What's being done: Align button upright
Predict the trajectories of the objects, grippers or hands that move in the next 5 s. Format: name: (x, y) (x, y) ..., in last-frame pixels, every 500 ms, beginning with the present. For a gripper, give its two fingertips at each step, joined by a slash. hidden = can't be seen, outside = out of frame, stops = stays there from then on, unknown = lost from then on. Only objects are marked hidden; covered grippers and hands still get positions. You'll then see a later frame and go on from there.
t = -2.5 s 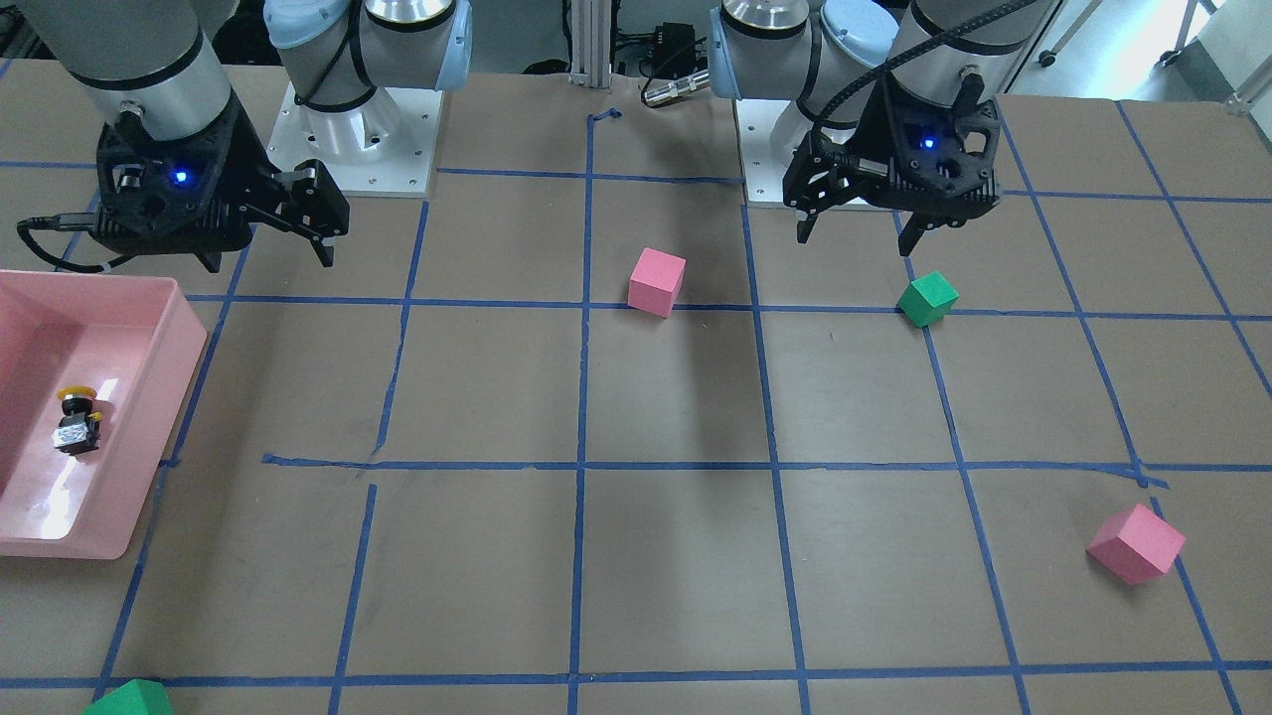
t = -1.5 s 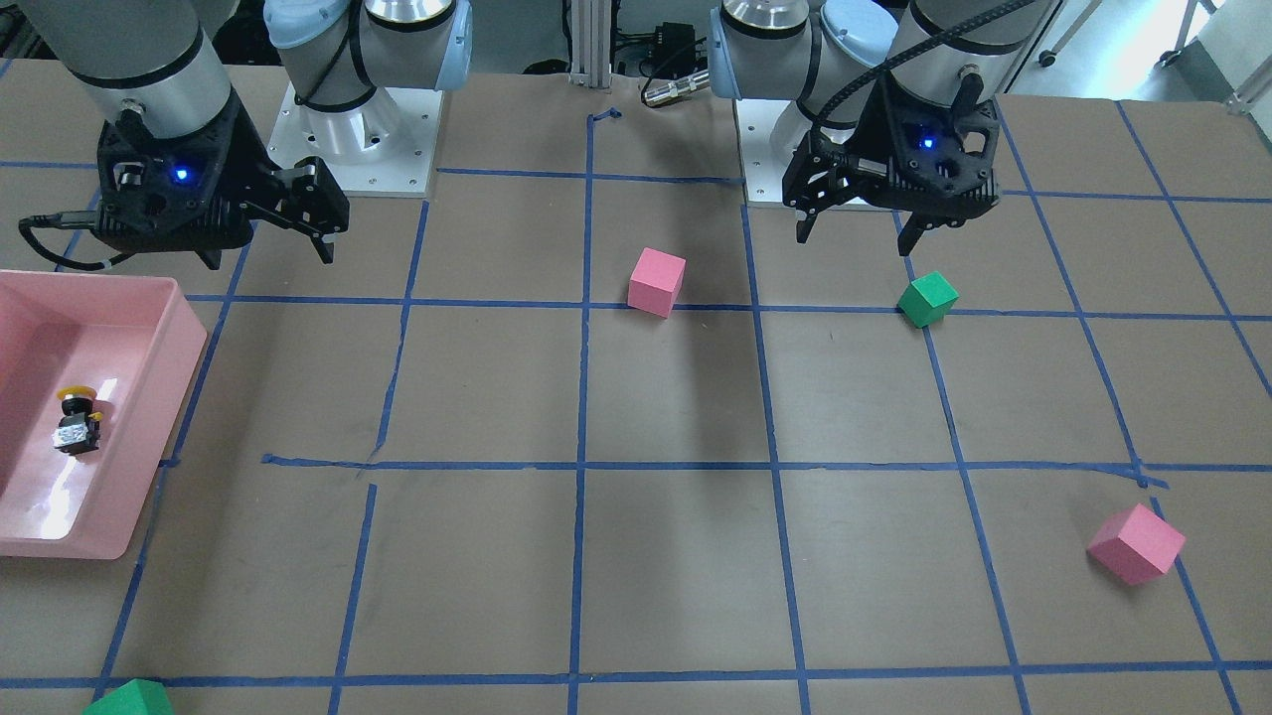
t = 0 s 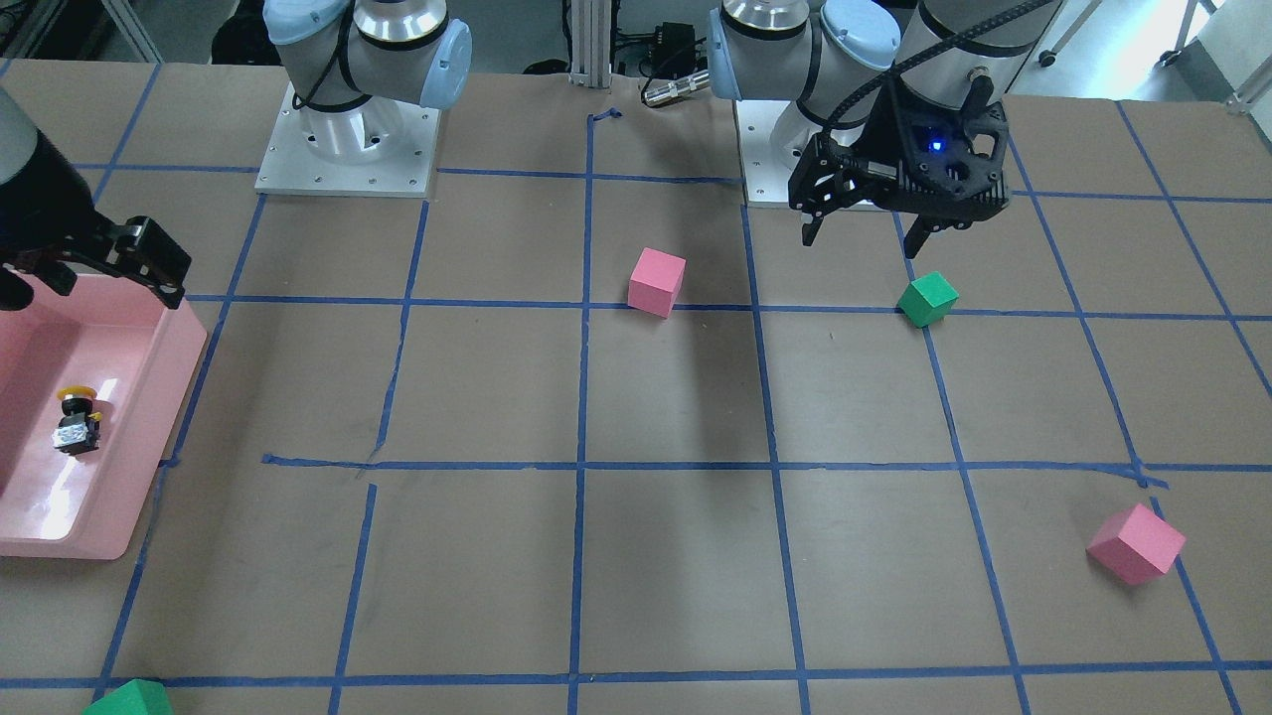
yellow-capped push button: (77, 419) (77, 419) (77, 419) (77, 419) (77, 419) (77, 419) (77, 419) (52, 401) (24, 381) (57, 389) (156, 426)
robot's right gripper: (139, 316)/(37, 304) (71, 359)/outside (57, 388)/outside (69, 411)/outside (76, 427)/(0, 414) (90, 436)/(18, 421) (103, 435)/(37, 419) (94, 426)/(61, 417) (50, 399)/(13, 390) (15, 400)/outside (222, 454)/(179, 451)

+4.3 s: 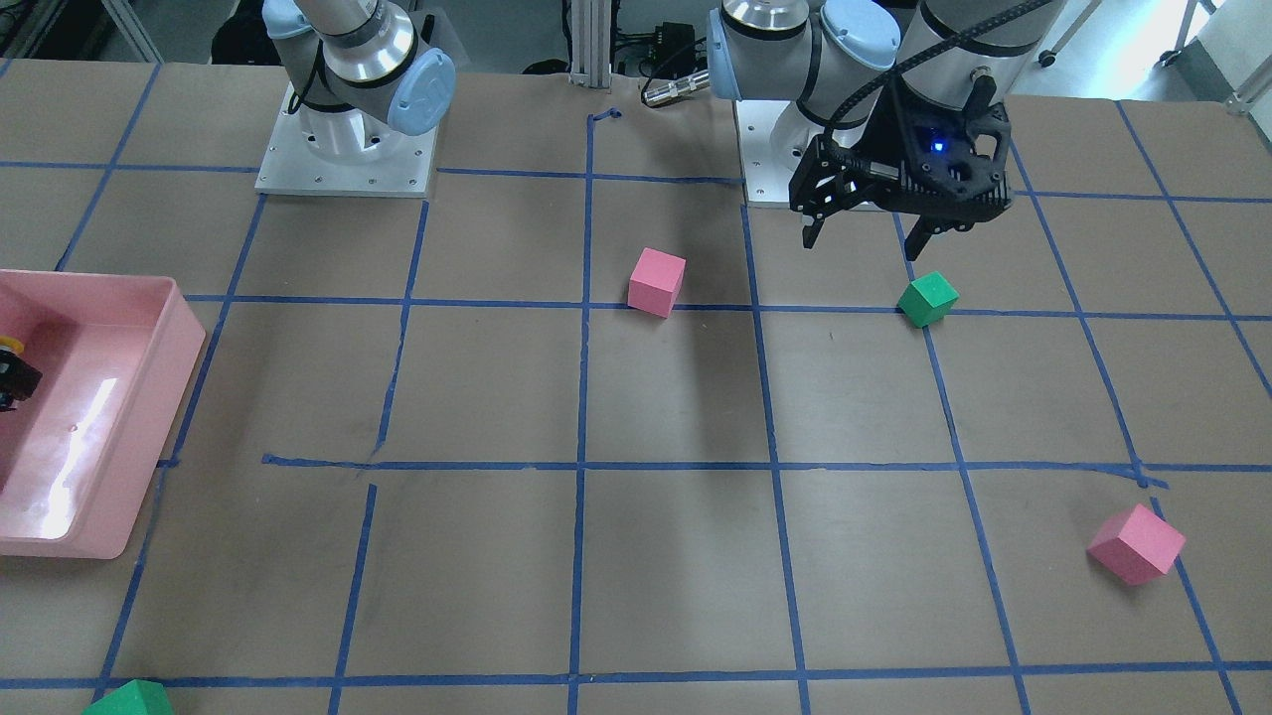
yellow-capped push button: (10, 371) (109, 408) (212, 445) (369, 477) (525, 509) (594, 522) stops
robot's left gripper: (906, 250)/(810, 242) (906, 250)/(811, 242) (906, 250)/(811, 242) (906, 250)/(811, 242) (906, 250)/(811, 242) (906, 250)/(811, 242) (906, 250)/(811, 242) (899, 261)/(805, 254) (870, 311)/(783, 304) (815, 370)/(736, 362) (816, 410)/(732, 398)
robot's right gripper: (15, 392)/outside (102, 429)/(57, 425) (349, 491)/(308, 486) (517, 536)/(480, 529) (597, 530)/(563, 519) (616, 529)/(583, 518) (618, 534)/(584, 523) (632, 531)/(566, 512) (578, 472)/(498, 468) (430, 355)/(338, 358) (390, 312)/(289, 315)

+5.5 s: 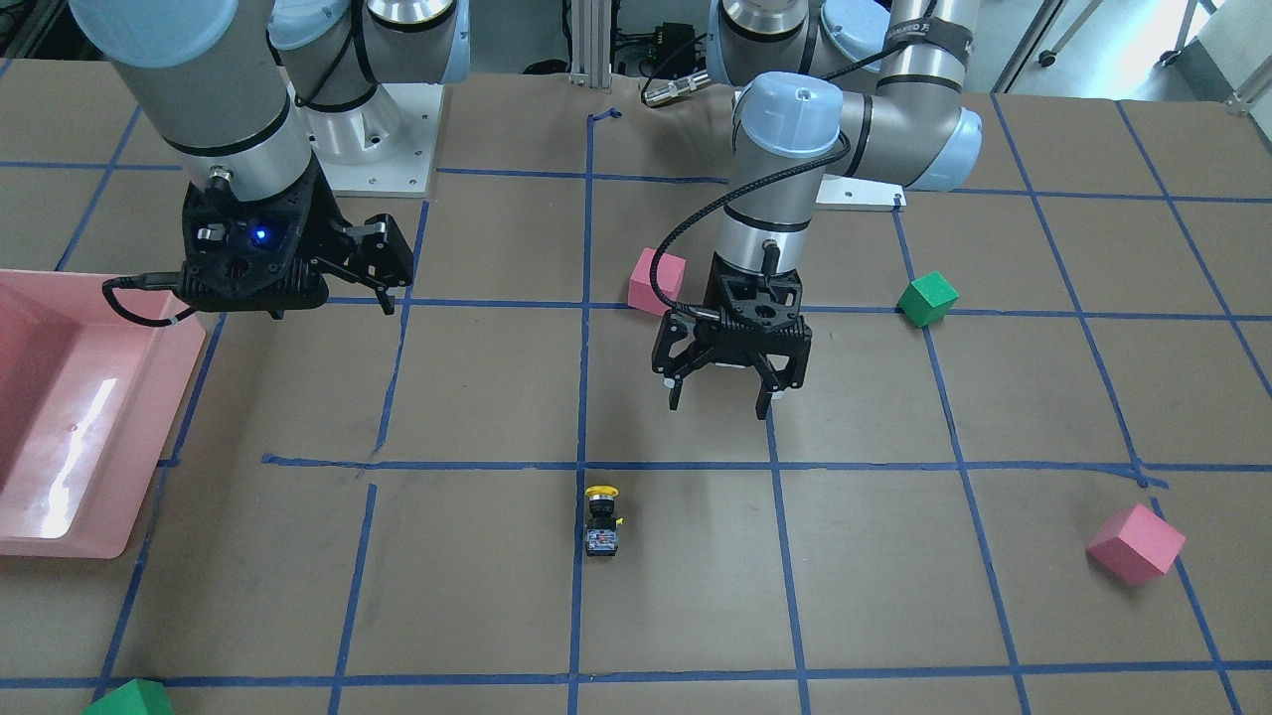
yellow-capped push button: (602, 520) (602, 520) (602, 520) (602, 520) (602, 520) (602, 520) (602, 518) (610, 508) (605, 473) (597, 435) (584, 427)
robot's left gripper: (762, 412)/(682, 405) (692, 437)/(630, 429) (665, 482)/(603, 472) (645, 492)/(585, 486) (637, 498)/(581, 494) (629, 506)/(586, 502) (623, 506)/(591, 503) (628, 498)/(595, 496) (632, 476)/(597, 474) (617, 425)/(583, 428) (592, 406)/(563, 422)

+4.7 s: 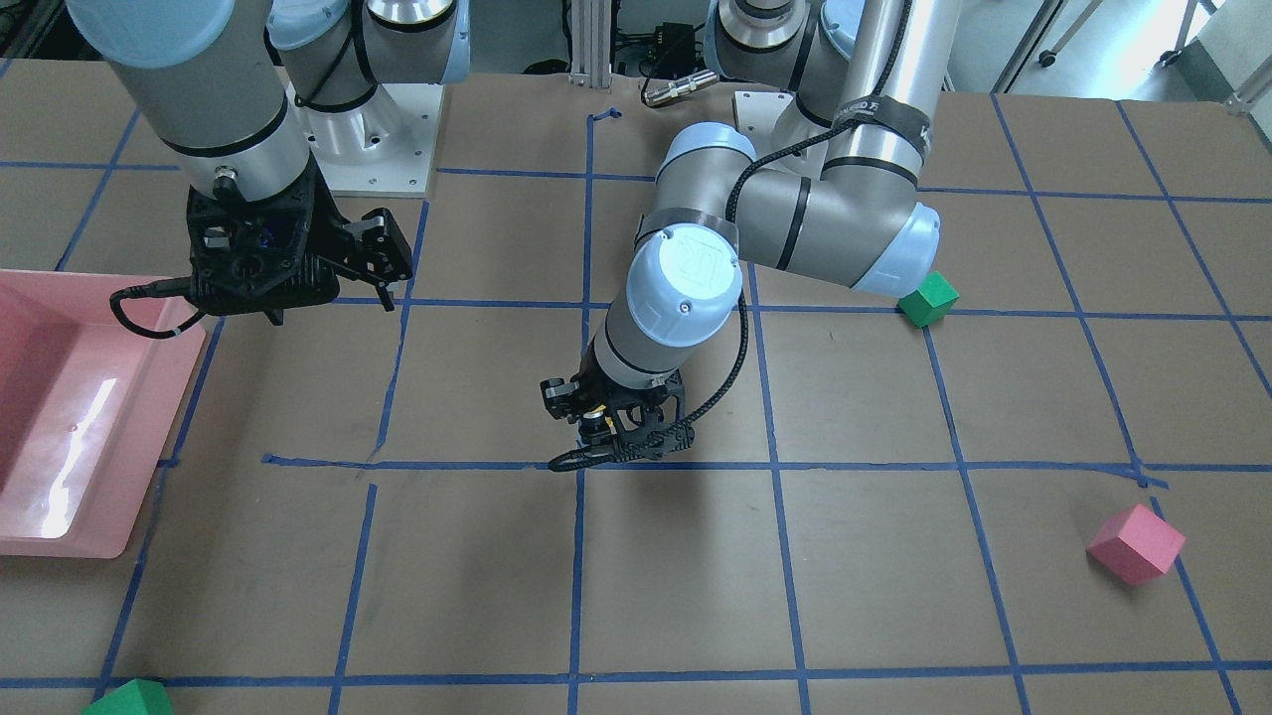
yellow-capped push button: (594, 421) (578, 430) (575, 435) (573, 440) stops
robot's left gripper: (608, 409)/(576, 416) (583, 417)/(557, 435) (589, 415)/(564, 436) (584, 417)/(560, 438) (587, 424)/(555, 451) (614, 422)/(556, 464) (710, 410)/(635, 429) (840, 317)/(748, 313) (875, 247)/(775, 230) (879, 244)/(779, 225) (928, 264)/(825, 254)

